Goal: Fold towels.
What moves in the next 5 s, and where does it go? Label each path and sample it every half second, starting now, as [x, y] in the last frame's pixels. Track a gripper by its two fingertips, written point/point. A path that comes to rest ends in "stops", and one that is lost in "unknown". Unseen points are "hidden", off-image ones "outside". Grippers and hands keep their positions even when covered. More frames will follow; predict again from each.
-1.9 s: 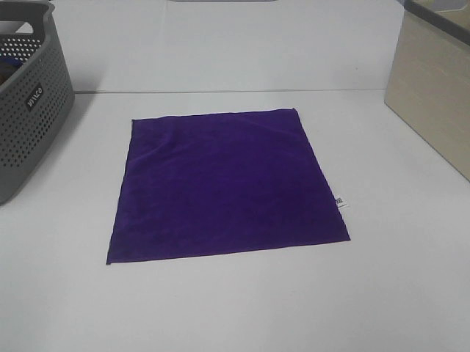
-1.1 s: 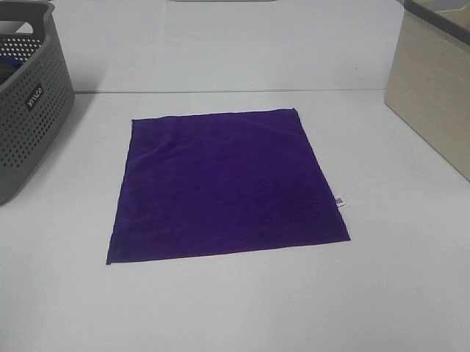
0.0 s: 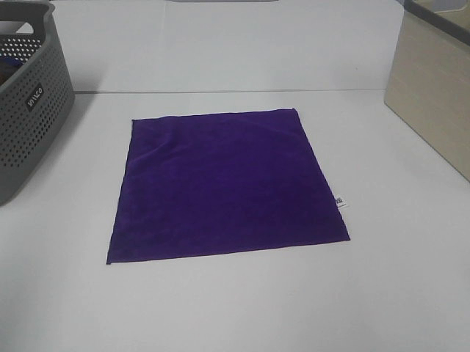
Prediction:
purple towel: [224, 187] [224, 187] [224, 187] [224, 187] [225, 186] [227, 185] [230, 184] [234, 178] [229, 158] [224, 139] [224, 142]
left gripper: outside [97, 145]/[40, 158] [109, 176]/[52, 191] [122, 209]/[66, 226] [143, 224]/[91, 240] [170, 222]/[126, 234] [198, 221]/[161, 229] [191, 222]/[184, 225] [175, 177]/[168, 181] [160, 136]/[154, 140] [165, 134]/[159, 137]
right gripper: outside [445, 122]/[469, 136] [404, 154]/[434, 169] [360, 188]/[396, 205] [329, 205]/[360, 220] [307, 207]/[327, 216] [286, 209]/[293, 213] [288, 202]/[293, 205] [282, 151]/[287, 155] [276, 104]/[282, 107] [271, 110]/[276, 113]

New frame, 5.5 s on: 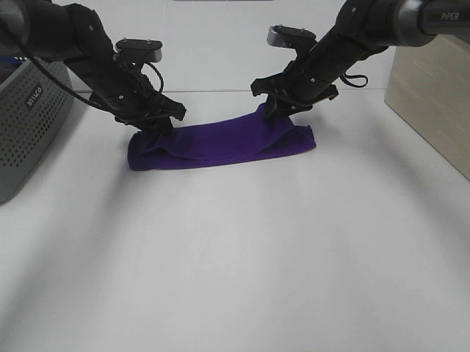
purple towel: [224, 144] [224, 143] [224, 143] [227, 143] [230, 143] [233, 141] [238, 137] [249, 137] [254, 139] stops
left gripper: [170, 132]/[163, 134] [164, 128]/[120, 125] [152, 135]/[111, 144] [166, 137]/[130, 152] [181, 139]/[160, 148] [190, 135]/[184, 139] [225, 117]/[219, 121] [276, 112]/[242, 110] [275, 92]/[233, 87] [163, 30]/[114, 24] outside
right gripper: [265, 115]/[270, 119] [278, 109]/[318, 103] [286, 96]/[331, 91] [290, 89]/[336, 84] [290, 89]/[336, 84] [290, 89]/[336, 84] outside outside outside [261, 24]/[300, 23] [243, 98]/[258, 99]

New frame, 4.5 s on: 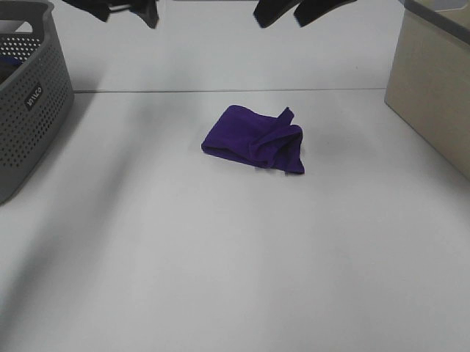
purple towel: [255, 139] [255, 139] [255, 139] [268, 139] [275, 139] stops
right gripper: [261, 24]/[300, 23] [241, 103]/[255, 105] [263, 140]/[268, 143] [291, 133]/[309, 128] outside outside outside outside outside outside outside

